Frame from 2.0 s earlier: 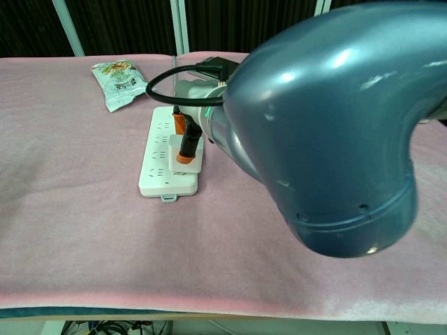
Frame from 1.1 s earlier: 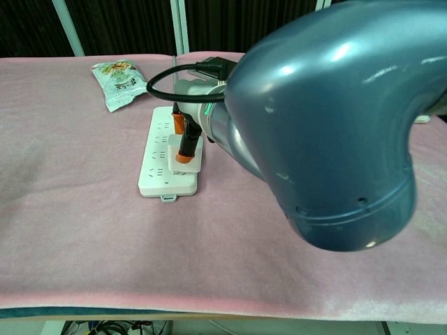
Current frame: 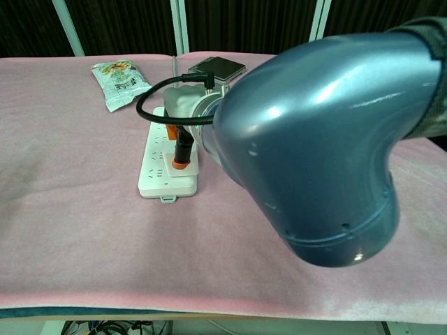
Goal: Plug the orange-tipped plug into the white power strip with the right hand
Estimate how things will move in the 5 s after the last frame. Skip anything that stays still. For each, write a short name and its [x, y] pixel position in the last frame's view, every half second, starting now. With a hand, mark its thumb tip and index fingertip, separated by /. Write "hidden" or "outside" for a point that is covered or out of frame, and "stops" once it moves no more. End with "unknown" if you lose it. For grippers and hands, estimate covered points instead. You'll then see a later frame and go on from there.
white charger plug: [181, 158] [177, 158] [177, 158] [176, 159] [175, 160] [174, 160] [182, 161] [184, 161] [189, 157] [193, 155] [196, 154]
robot hand with orange fingertips: [179, 165]/[173, 140] [174, 166]/[168, 140] [175, 168]/[169, 142] [174, 171]/[169, 144] [173, 176]/[167, 148] [171, 179]/[165, 150] [177, 179]/[171, 151] [180, 179]/[173, 152] [187, 170]/[180, 146] [200, 154]/[192, 134] [213, 126]/[208, 119]

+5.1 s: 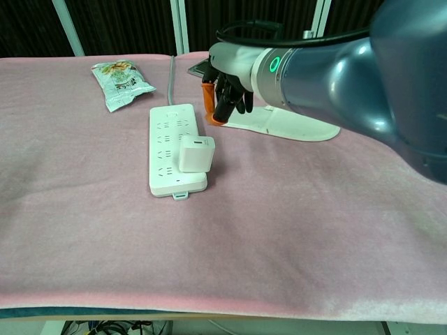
robot hand with orange fingertips: [215, 122]/[210, 117] [215, 132]/[210, 127] [208, 143]/[205, 136] [198, 142]/[195, 135] [189, 149]/[186, 143] [183, 153]/[180, 146] [176, 156]/[173, 149] [172, 158]/[170, 151] [178, 159]/[175, 152] [182, 148]/[180, 141] [219, 82]/[218, 73]

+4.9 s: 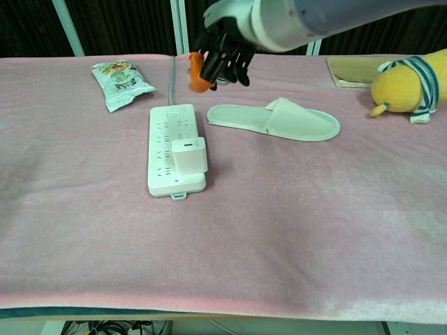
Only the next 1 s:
robot hand with orange fingertips: [197, 87]/[196, 79] [359, 46]/[360, 36] outside

